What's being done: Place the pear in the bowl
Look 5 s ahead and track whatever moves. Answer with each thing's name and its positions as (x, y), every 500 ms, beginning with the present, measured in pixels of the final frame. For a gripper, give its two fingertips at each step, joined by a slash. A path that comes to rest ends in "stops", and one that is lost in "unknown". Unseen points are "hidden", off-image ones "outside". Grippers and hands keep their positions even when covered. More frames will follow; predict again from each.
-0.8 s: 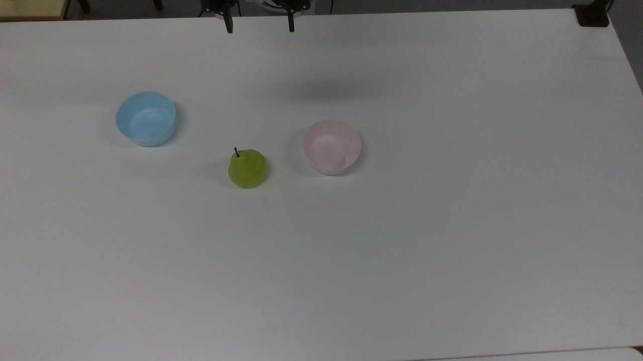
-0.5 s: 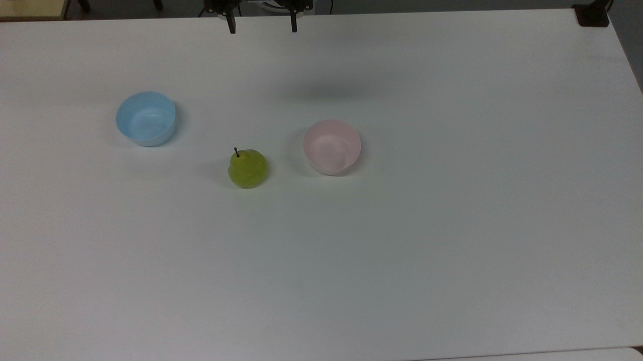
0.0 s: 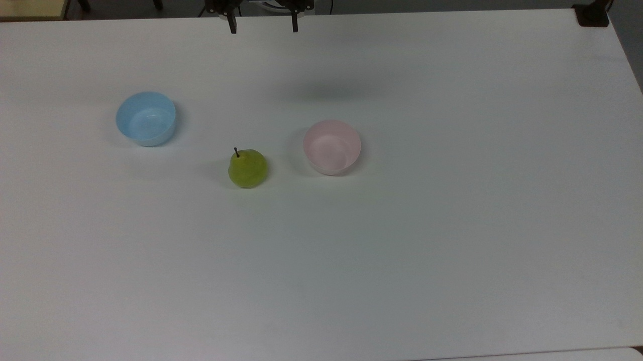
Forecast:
green pear: (248, 168) (248, 168) (248, 168) (248, 168) (248, 168) (248, 168) (247, 169) (246, 169) (250, 137) (275, 90) (311, 93)
black robot gripper: (234, 33)/(295, 31) (232, 35)/(293, 28) (224, 43)/(285, 33) (200, 77)/(259, 69) (201, 112)/(258, 105) (208, 144)/(261, 138) (218, 163)/(263, 159) (227, 170)/(262, 167) (230, 138)/(268, 134) (254, 91)/(296, 87) (291, 94)/(331, 90)

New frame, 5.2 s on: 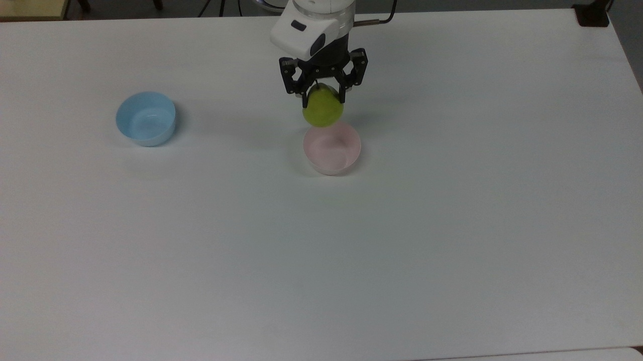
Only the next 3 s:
green pear: (323, 106) (328, 131) (339, 145) (338, 152) stops
black robot gripper: (304, 107)/(342, 102) (311, 132)/(346, 127) (322, 146)/(356, 140) (312, 143)/(359, 135) (286, 110)/(339, 106) (251, 71)/(309, 72) (205, 49)/(266, 51)

